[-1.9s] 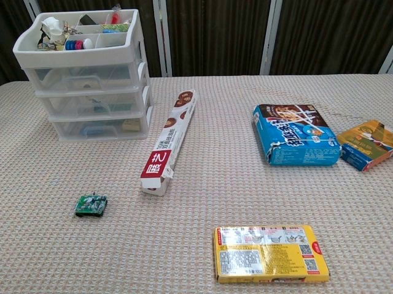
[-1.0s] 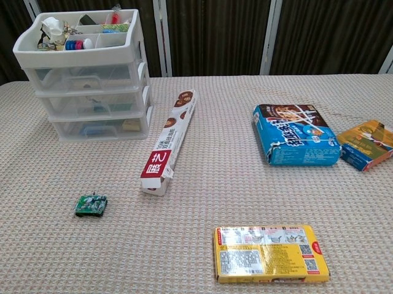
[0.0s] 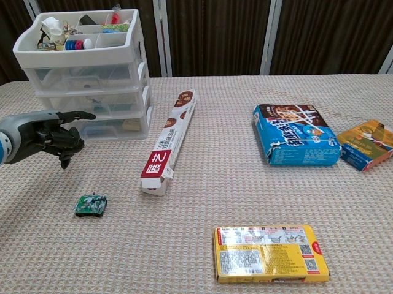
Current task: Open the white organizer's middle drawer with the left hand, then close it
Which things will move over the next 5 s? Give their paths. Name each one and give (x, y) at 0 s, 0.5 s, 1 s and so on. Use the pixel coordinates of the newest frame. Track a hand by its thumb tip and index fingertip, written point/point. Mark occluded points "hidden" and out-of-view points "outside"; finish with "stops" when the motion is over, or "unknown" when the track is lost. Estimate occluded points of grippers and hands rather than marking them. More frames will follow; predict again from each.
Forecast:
translucent middle drawer: (96, 98) (96, 98) (96, 98) (98, 97) (97, 101) (95, 106) (95, 108) (95, 108) (94, 111) (92, 120) (91, 124)
left robot hand: (64, 168)/(95, 117) (75, 162)/(101, 113) (85, 160)/(107, 113) (93, 159)/(113, 115) (89, 161)/(114, 120) (72, 170)/(106, 127) (38, 159)/(86, 112) (1, 137)/(63, 100) (0, 149)/(51, 123) (0, 157)/(46, 136) (0, 162)/(49, 136)

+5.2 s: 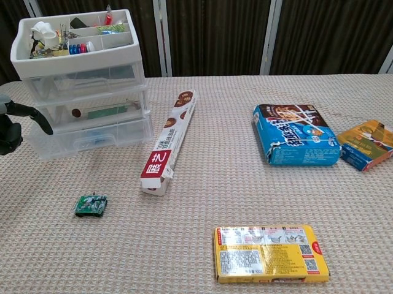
small green circuit board: (91, 205) (91, 205) (91, 205) (91, 205) (94, 202) (98, 174) (96, 131) (79, 103) (102, 107) (115, 128) (115, 128)
left robot hand: (0, 162)/(52, 134) (11, 170)/(48, 100) (10, 220)/(66, 149) (53, 218)/(85, 177) (87, 210)/(104, 191) (96, 182)/(112, 167) (94, 139)/(111, 123) (78, 110)/(92, 96) (99, 111)/(111, 91) (84, 121)/(112, 86) (43, 130)/(98, 126)

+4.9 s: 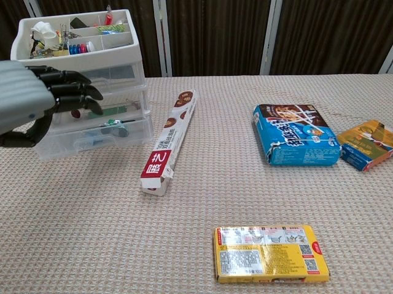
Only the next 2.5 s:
small green circuit board: (115, 128) (115, 128) (115, 128) (114, 113) (114, 104) (114, 104)
translucent middle drawer: (90, 125) (90, 125) (90, 125) (91, 110) (92, 100) (92, 100)
left robot hand: (48, 118)/(101, 114) (25, 178)/(82, 173) (34, 187)/(87, 183) (28, 167)/(80, 160) (18, 158)/(66, 147) outside

